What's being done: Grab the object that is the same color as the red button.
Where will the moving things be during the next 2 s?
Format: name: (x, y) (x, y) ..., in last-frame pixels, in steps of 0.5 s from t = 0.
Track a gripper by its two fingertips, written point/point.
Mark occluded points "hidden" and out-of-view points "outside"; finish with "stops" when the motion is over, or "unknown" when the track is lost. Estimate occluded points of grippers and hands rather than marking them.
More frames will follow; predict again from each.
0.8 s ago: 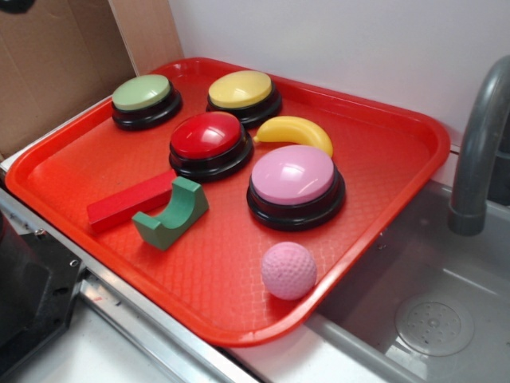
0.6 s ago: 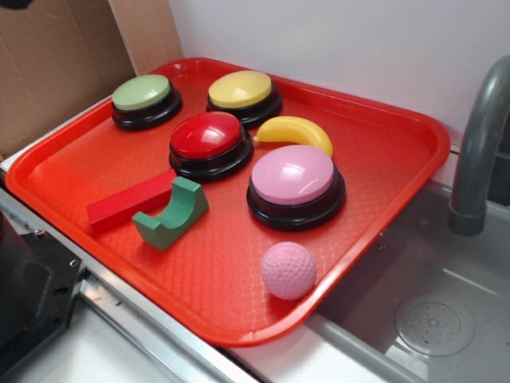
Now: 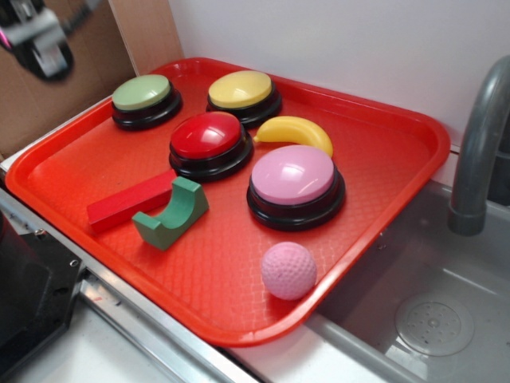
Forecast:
green arch block: (171, 215) (169, 218) (155, 233) (163, 227) (163, 223)
robot's right gripper: (37, 55)/(67, 75) (99, 138)/(120, 170) (133, 176)/(152, 209) (141, 190)/(158, 220) (141, 193)/(155, 218)

